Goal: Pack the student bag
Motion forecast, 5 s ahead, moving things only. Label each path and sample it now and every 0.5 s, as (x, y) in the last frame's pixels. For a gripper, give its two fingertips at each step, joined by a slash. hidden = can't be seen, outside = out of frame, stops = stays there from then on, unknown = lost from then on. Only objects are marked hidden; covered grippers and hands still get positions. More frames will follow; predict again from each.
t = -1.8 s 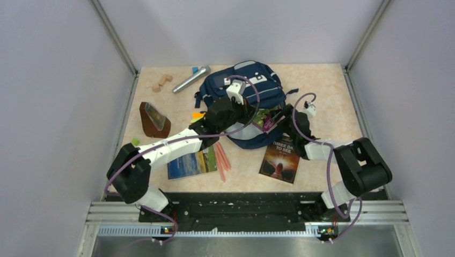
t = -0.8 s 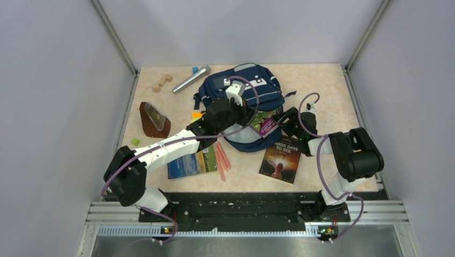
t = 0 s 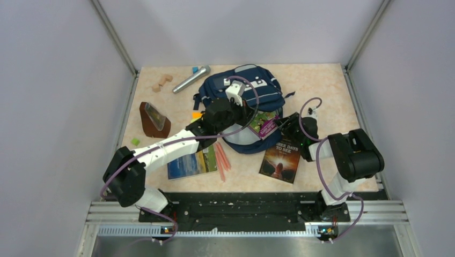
purple and green book: (262, 122) (262, 121) (260, 122) (257, 123) (260, 125) (264, 122) (255, 115) hidden hidden hidden hidden
robot's right gripper: (274, 121)/(278, 125) (272, 119)/(276, 122) (267, 118)/(273, 121) (265, 115)/(267, 117) (269, 116)/(271, 118) (274, 114)/(275, 115) (264, 108)/(265, 110) (255, 101)/(256, 103) (252, 99)/(261, 106) (263, 115)/(277, 120) (272, 122)/(288, 124)

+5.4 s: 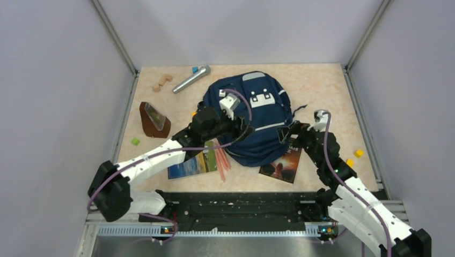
robot's left gripper: (244, 121)/(254, 129) (196, 132)/(213, 134) (193, 141)/(209, 141) (195, 140)/(211, 139) (197, 136)/(212, 137) (208, 138)/(218, 141) (213, 133)/(219, 134) (217, 129)/(220, 130) (219, 130)/(219, 130) (218, 134)/(218, 134) (225, 140)/(225, 140)
robot's right gripper: (278, 127)/(295, 128) (280, 127)/(297, 128) (277, 145)/(291, 151) (273, 147)/(282, 153) (286, 141)/(287, 142) (288, 133)/(288, 134) stops

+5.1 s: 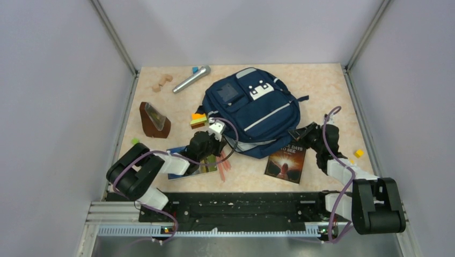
robot's left gripper: (225, 142)/(225, 142) (208, 134)/(214, 136) (212, 133)/(220, 135) (215, 130)/(220, 132) (220, 129)/(220, 129) (218, 133)/(219, 133) (219, 136)/(220, 136) (225, 143)/(226, 143) (231, 147)/(232, 148) (239, 151)/(239, 151) (245, 153)/(245, 153)

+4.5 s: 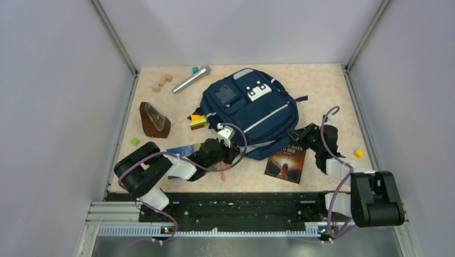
orange, green and brown block stack: (198, 122) (198, 123) (198, 124) (198, 124) (198, 124) (198, 125) (197, 125) (197, 126) (196, 131) stops
robot's left gripper: (239, 151)/(240, 152) (245, 153)/(246, 153) (245, 153)/(246, 153) (245, 154)/(246, 154) (245, 154)/(245, 154) (244, 154)/(245, 154) (249, 156)/(250, 156) (259, 159)/(260, 159) (267, 161)/(268, 161) (258, 153)/(269, 158) (229, 150)/(241, 151)
robot's right gripper: (289, 132)/(289, 132) (290, 131)/(290, 132) (291, 131)/(291, 131) (291, 128)/(299, 135) (281, 137)/(289, 145) (279, 143)/(279, 143) (280, 143)/(280, 143) (282, 142)/(282, 142) (285, 141)/(285, 141) (283, 140)/(291, 144) (273, 144)/(284, 144)

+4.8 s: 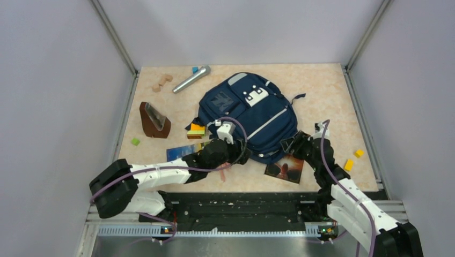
robot's left gripper: (239, 149)/(251, 152) (223, 148)/(235, 146) (220, 147)/(231, 144) (227, 147)/(231, 146) (230, 147)/(230, 147) (230, 147)/(231, 147) (231, 147)/(231, 147) (231, 147)/(231, 147) (231, 147)/(231, 147) (230, 146)/(230, 146) (225, 144)/(226, 144)
robot's right gripper: (282, 141)/(291, 145) (263, 145)/(274, 142) (255, 150)/(266, 146) (252, 157)/(261, 151) (250, 160)/(260, 155) (245, 160)/(253, 156) (244, 157)/(248, 155) (246, 155)/(248, 154) (250, 152)/(250, 152) (254, 152)/(254, 152) (259, 152)/(259, 152)

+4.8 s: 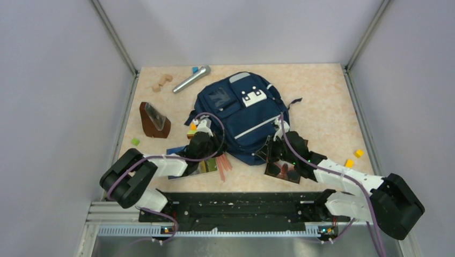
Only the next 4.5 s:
robot's left gripper: (227, 145)/(228, 145) (222, 141)/(222, 141) (219, 137)/(223, 138) (234, 134)/(241, 142) (247, 142)/(253, 152) (255, 145)/(257, 149) (255, 147)/(255, 147) (250, 147)/(250, 147) (243, 149)/(243, 149) (231, 148)/(231, 148)
robot's right gripper: (257, 152)/(257, 152) (262, 151)/(262, 151) (263, 151)/(263, 151) (262, 145)/(262, 145) (263, 146)/(263, 146) (263, 145)/(263, 145) (266, 142)/(266, 142) (269, 141)/(269, 141) (270, 141)/(270, 141) (275, 139)/(275, 139)

